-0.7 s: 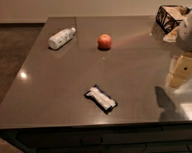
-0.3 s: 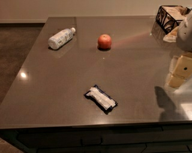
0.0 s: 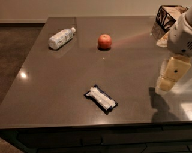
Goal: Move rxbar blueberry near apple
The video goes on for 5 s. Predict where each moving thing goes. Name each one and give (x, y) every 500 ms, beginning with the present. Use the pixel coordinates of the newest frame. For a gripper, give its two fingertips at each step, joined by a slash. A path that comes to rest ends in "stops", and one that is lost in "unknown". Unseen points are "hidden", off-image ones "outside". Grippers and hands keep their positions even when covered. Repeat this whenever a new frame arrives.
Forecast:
blue and white rxbar snack bar: (101, 98) (101, 98) (101, 98) (101, 98) (101, 98) (101, 98) (101, 96) (102, 94) (102, 91) (105, 87) (110, 77)
robot gripper with tan fingers: (160, 93)/(157, 44) (140, 104)/(146, 55) (121, 114)/(133, 64) (104, 123)/(120, 73) (96, 123)/(115, 76) (96, 120)/(114, 76) (98, 114)/(113, 80) (101, 107)/(111, 84) (104, 99)/(109, 89) (106, 94)/(110, 86) (110, 84)/(114, 75)

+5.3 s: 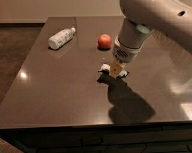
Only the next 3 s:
blue and white rxbar snack bar: (114, 71) (116, 66) (117, 60) (116, 56) (115, 54) (114, 54) (113, 55)
robot gripper with tan fingers: (113, 77)/(116, 68) (114, 72)/(118, 64) (115, 65)/(118, 58) (114, 61)/(118, 54) (113, 58)/(117, 52) (112, 58)/(116, 52) (111, 59)/(116, 52)

